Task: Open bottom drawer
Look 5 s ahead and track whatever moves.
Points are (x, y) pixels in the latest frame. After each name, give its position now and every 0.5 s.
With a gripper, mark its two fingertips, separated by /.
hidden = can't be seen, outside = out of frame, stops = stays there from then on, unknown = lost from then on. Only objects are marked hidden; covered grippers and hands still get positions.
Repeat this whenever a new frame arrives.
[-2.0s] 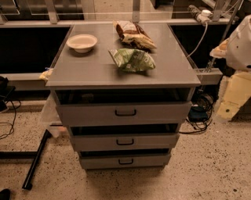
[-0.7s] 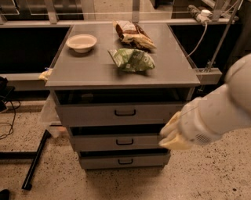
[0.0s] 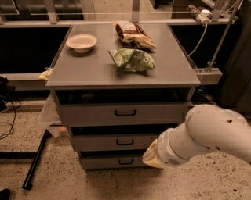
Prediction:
white robot gripper with yellow fingers: (144, 157)/(143, 161) (146, 167)/(146, 172) (148, 167)/(149, 171) (150, 161)/(150, 164) (148, 163)/(148, 166) (146, 168)/(147, 171) (144, 170)/(144, 173) (144, 169)/(144, 173) (145, 169)/(145, 172) (145, 171)/(146, 174) (145, 172)/(146, 175)

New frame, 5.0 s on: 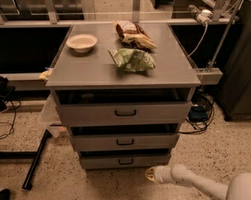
white robot gripper with yellow fingers: (145, 172)/(146, 175) (146, 165)/(145, 180) (146, 158)/(145, 185) (147, 153)/(145, 187) (146, 150)/(144, 184) (147, 150)/(145, 180) (148, 150)/(146, 179) (147, 150)/(146, 181) (147, 151)/(147, 183) (147, 152)/(148, 184) (149, 154)/(151, 187)

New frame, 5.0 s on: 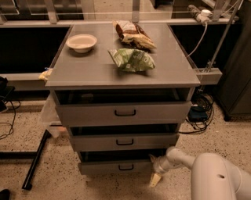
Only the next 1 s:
white robot gripper with yellow fingers: (149, 154)/(151, 187) (153, 158)/(155, 190) (155, 161)/(158, 194)

